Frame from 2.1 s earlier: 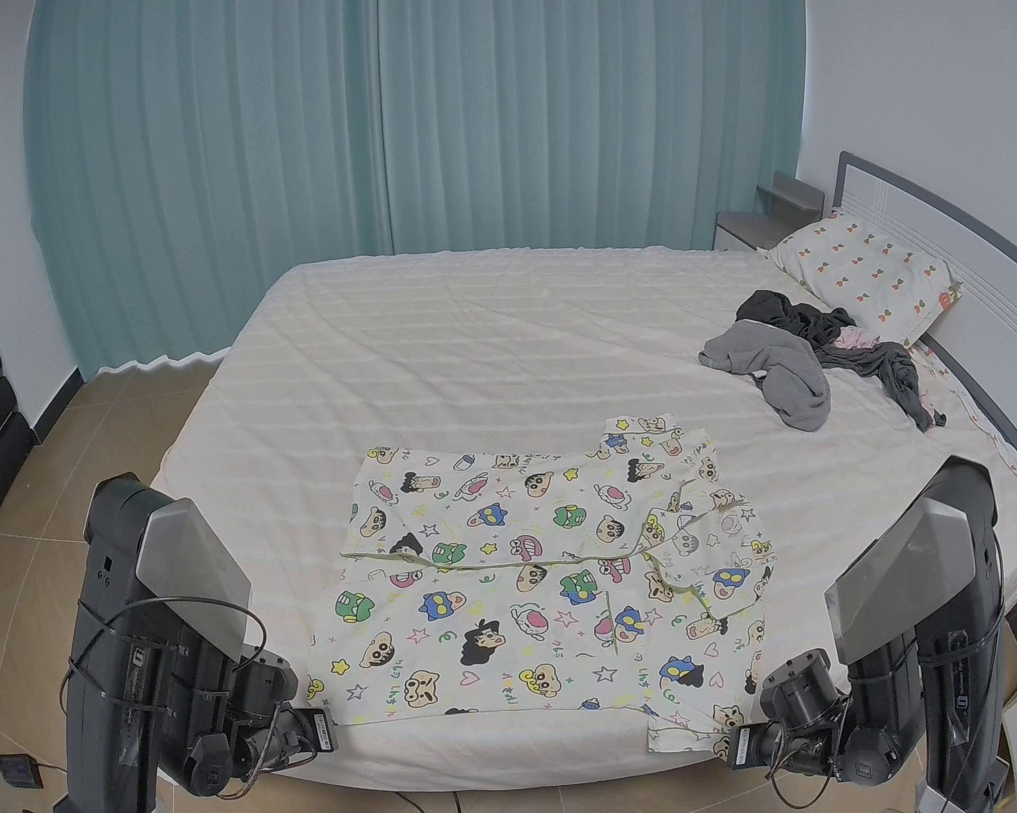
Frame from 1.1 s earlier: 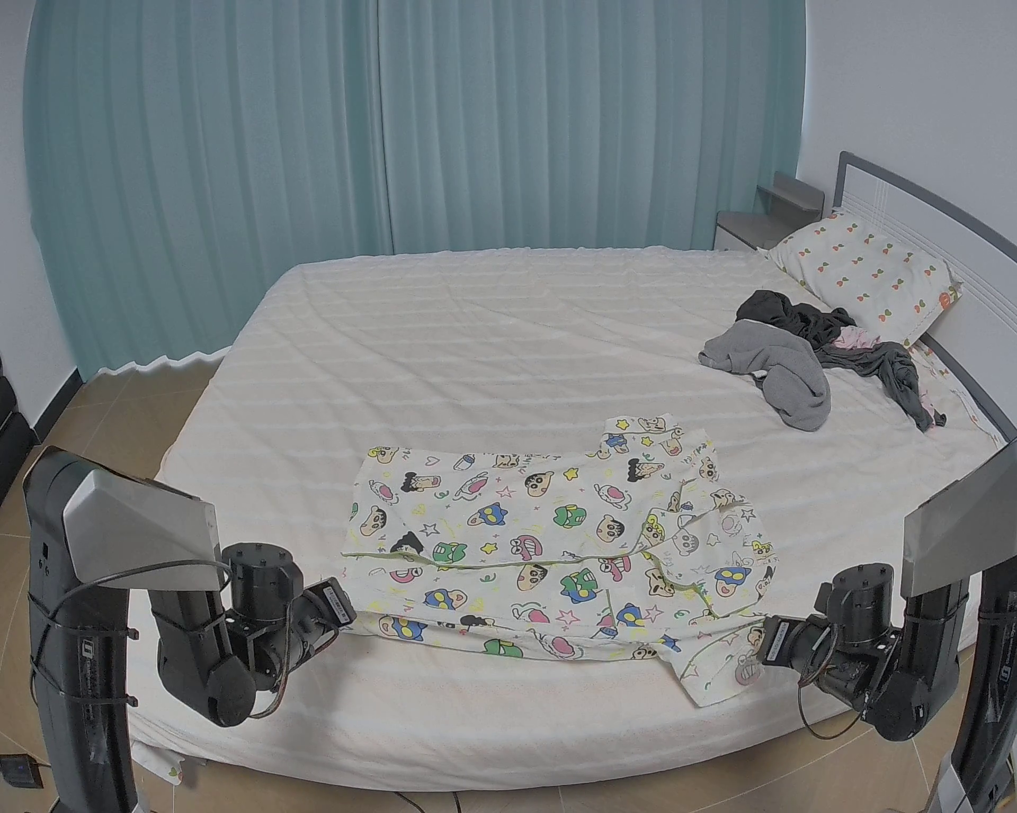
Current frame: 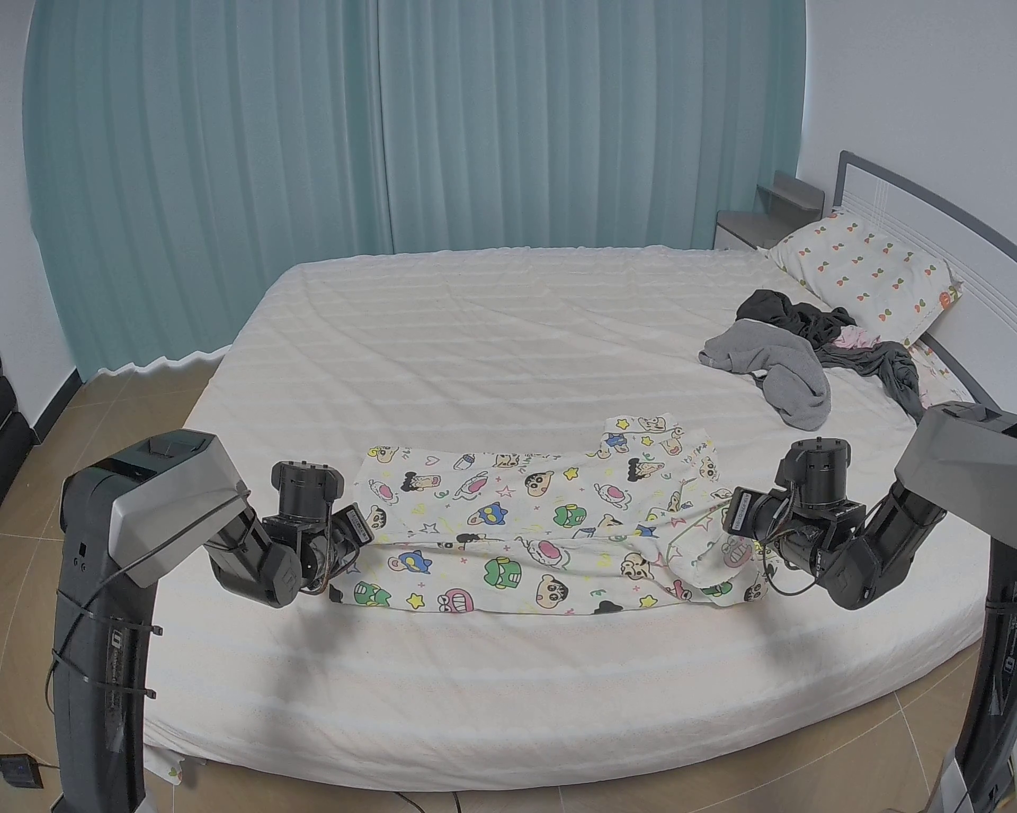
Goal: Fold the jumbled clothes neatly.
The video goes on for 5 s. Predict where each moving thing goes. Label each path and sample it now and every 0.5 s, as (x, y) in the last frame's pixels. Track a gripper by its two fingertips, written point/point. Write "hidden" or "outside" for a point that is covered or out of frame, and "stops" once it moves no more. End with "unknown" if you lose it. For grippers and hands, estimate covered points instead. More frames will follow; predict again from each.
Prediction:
robot's left gripper: (342, 530)/(345, 529) (303, 537)/(352, 498) (280, 593)/(317, 539) (281, 606)/(305, 546) (287, 623)/(314, 563) (287, 626)/(315, 567) (289, 614)/(316, 557) (292, 628)/(321, 575) stops
robot's right gripper: (736, 498)/(738, 499) (708, 497)/(766, 513) (708, 511)/(758, 552) (683, 500)/(721, 550) (679, 508)/(717, 556) (695, 535)/(736, 579) (691, 550)/(728, 588) (700, 564)/(702, 567) (685, 556)/(707, 587) (673, 525)/(703, 578) (683, 560)/(684, 562)

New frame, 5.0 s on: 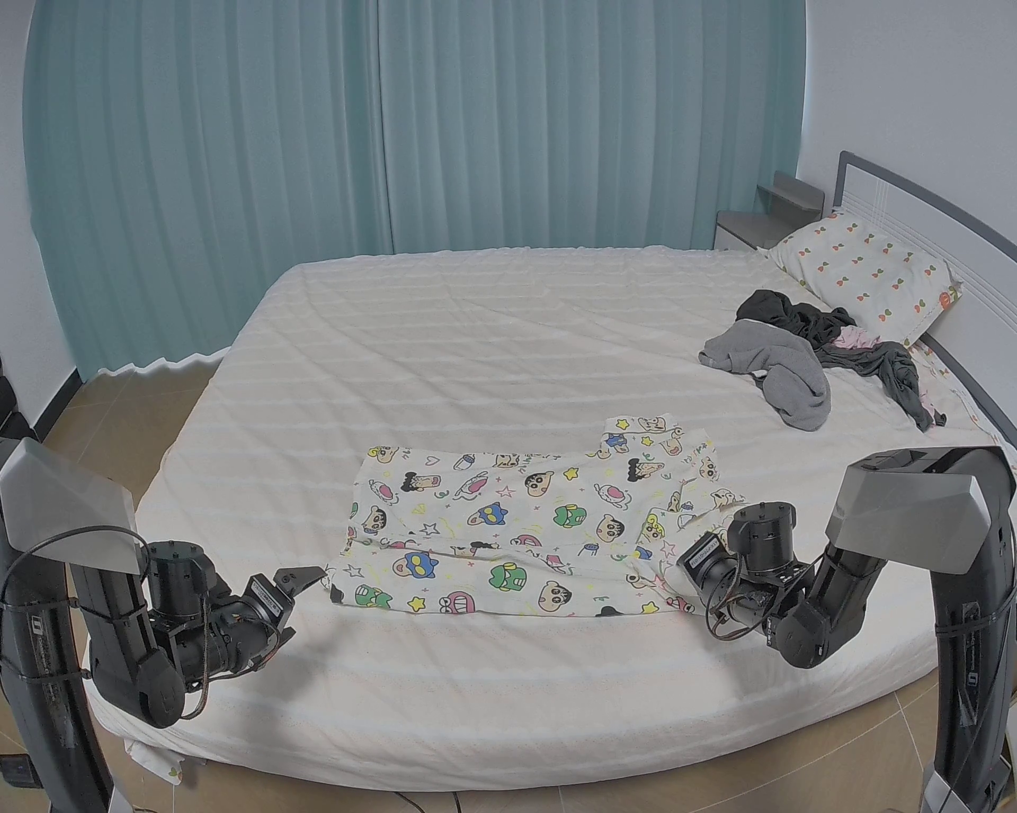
robot's right gripper: (683, 560)/(684, 562) (681, 554)/(684, 556) (664, 562)/(667, 564) (649, 562)/(660, 570) (645, 565)/(703, 597) (663, 536)/(711, 574) (693, 549)/(738, 587) (661, 509)/(706, 550) (616, 559)/(659, 597) (662, 528)/(697, 575) (678, 531)/(721, 570)

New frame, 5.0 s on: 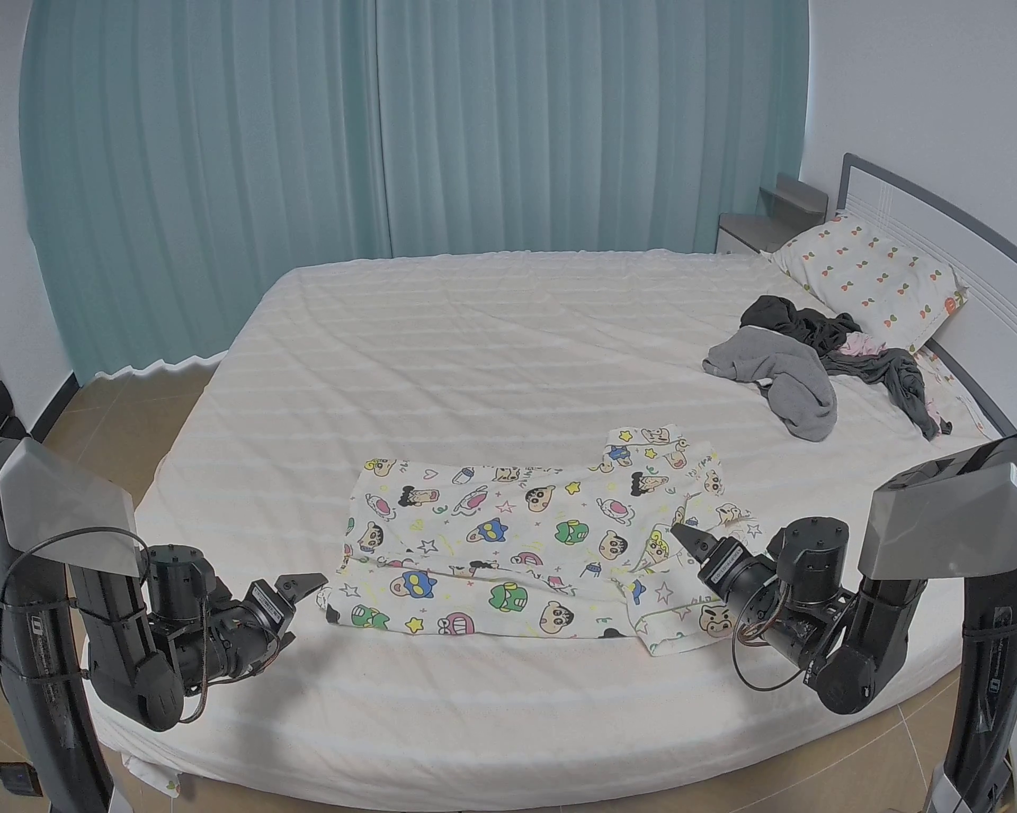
white cartoon-print pajama shirt: (553, 546) (554, 561) (554, 575) stops
robot's left gripper: (292, 634)/(322, 582) (293, 631)/(324, 582) (295, 638)/(327, 589) (296, 640)/(328, 591) (296, 639)/(328, 591) (296, 640)/(329, 591) (294, 611)/(337, 577) (323, 583)/(376, 578) (335, 590)/(387, 597) (343, 598)/(389, 604) (361, 608)/(364, 608)
robot's right gripper: (678, 531)/(721, 570) (695, 588)/(745, 608) (709, 598)/(761, 607) (709, 611)/(736, 615) (732, 595)/(734, 595) (741, 582)/(744, 583) (724, 568)/(773, 587) (714, 565)/(766, 584) (704, 569)/(758, 587) stops

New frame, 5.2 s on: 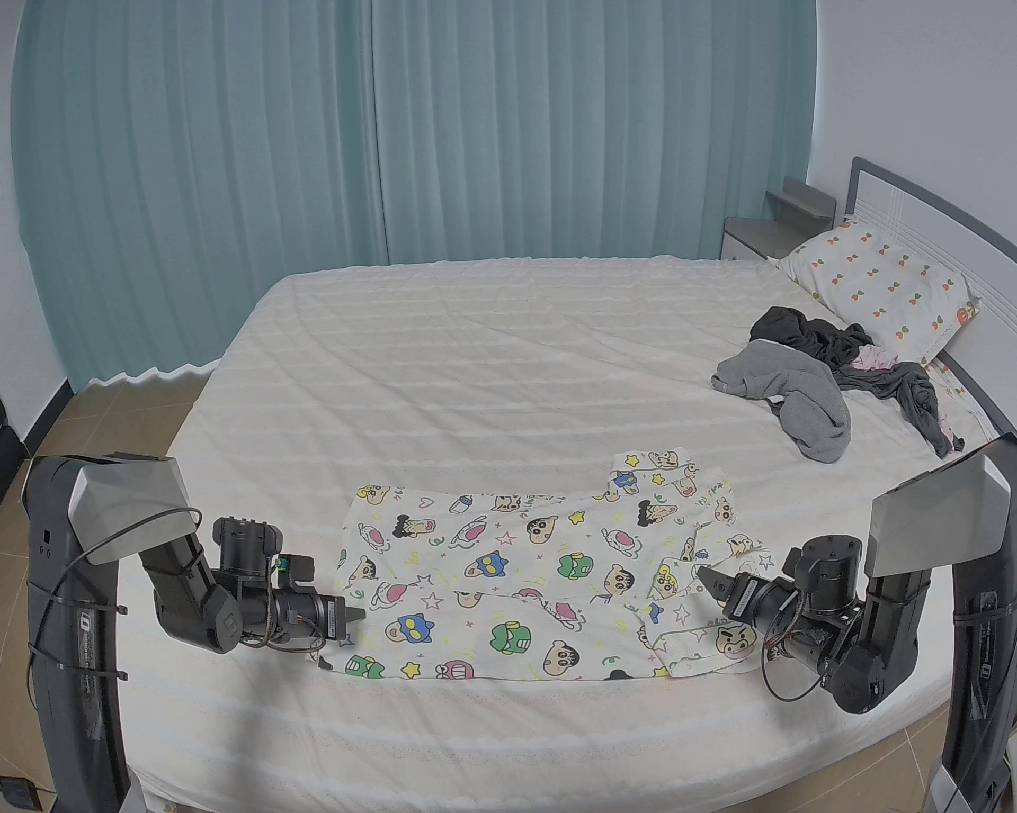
robot's left gripper: (358, 614)/(361, 614) (350, 629)/(353, 630) (345, 642)/(347, 642) (339, 654)/(342, 655) (335, 655)/(341, 656) (301, 639)/(357, 644) (289, 620)/(332, 585) (293, 605)/(329, 564) (294, 612)/(331, 571) (298, 615)/(335, 575) (301, 617)/(339, 577)
robot's right gripper: (703, 570)/(757, 588) (703, 570)/(757, 588) (703, 571)/(757, 589) (702, 571)/(757, 589) (702, 571)/(756, 589) (705, 559)/(759, 579) (678, 560)/(726, 590) (688, 600)/(735, 628) (680, 576)/(728, 605) (620, 590)/(668, 617) (616, 610)/(663, 637)

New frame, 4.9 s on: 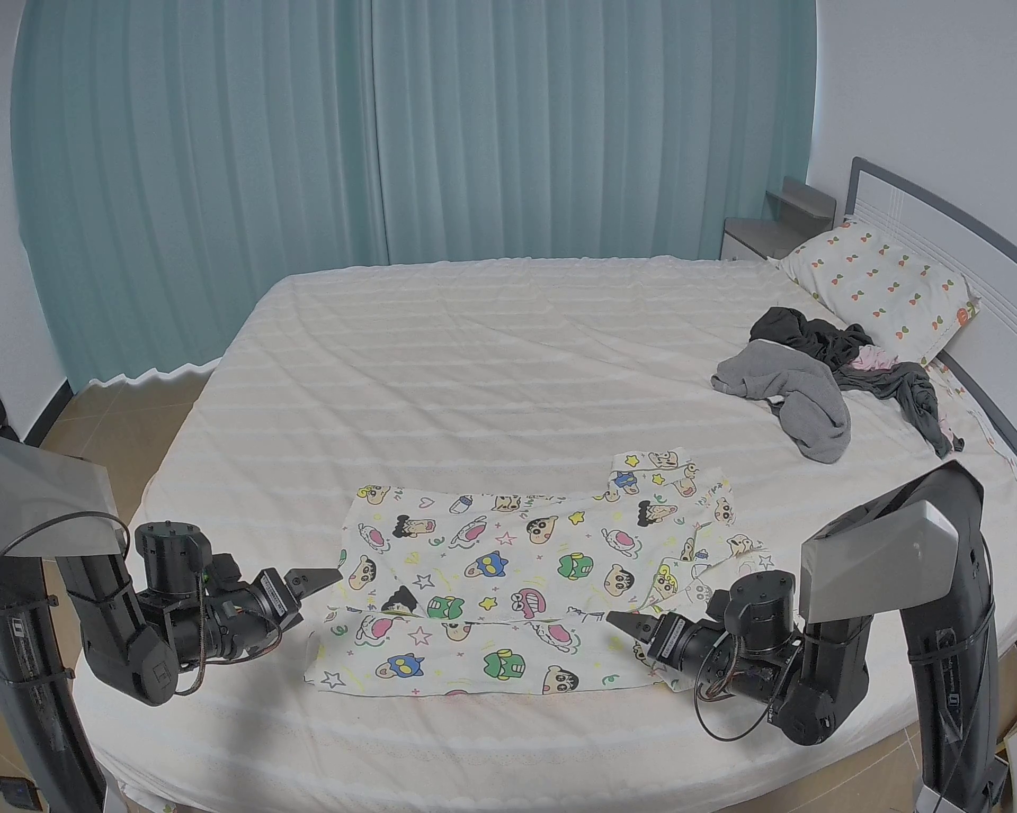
white cartoon-print pajama shirt: (550, 588) (551, 599) (551, 610) (552, 618) (553, 627) stops
robot's left gripper: (301, 617)/(339, 577) (300, 619)/(337, 579) (301, 612)/(338, 573) (314, 543)/(358, 515) (323, 536)/(366, 506) (324, 532)/(370, 509) (333, 540)/(383, 527) (337, 553)/(389, 544) (367, 547)/(372, 546) (356, 526)/(358, 526) (338, 513)/(341, 512)
robot's right gripper: (613, 615)/(659, 640) (642, 562)/(684, 598) (658, 549)/(700, 585) (666, 552)/(711, 584) (672, 564)/(718, 595) (668, 570)/(715, 599) (667, 570)/(715, 599) (666, 571)/(714, 598) (680, 551)/(729, 576) (727, 503)/(776, 526) (712, 497)/(759, 518)

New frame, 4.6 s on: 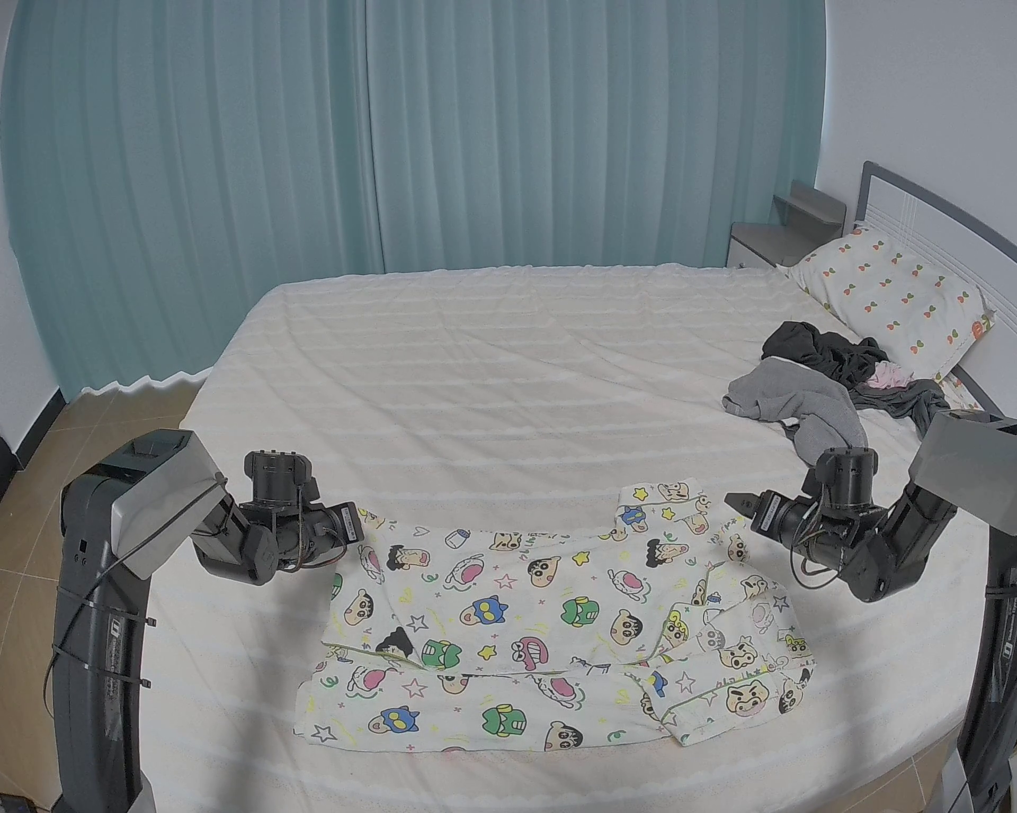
robot's left gripper: (352, 522)/(354, 522) (337, 512)/(340, 511) (336, 513)/(338, 512) (330, 529)/(371, 516) (346, 535)/(399, 524) (381, 522)/(384, 521) (356, 503)/(358, 502) (352, 507)/(355, 506) (350, 510)/(353, 509) (346, 503)/(349, 502) (340, 497)/(343, 496)
robot's right gripper: (728, 494)/(776, 517) (710, 500)/(757, 521) (703, 501)/(750, 523) (702, 502)/(748, 524) (698, 500)/(745, 521) (691, 499)/(738, 520) (698, 493)/(744, 515) (672, 493)/(709, 512) (687, 505)/(689, 506) (704, 486)/(706, 488) (714, 484)/(715, 486)

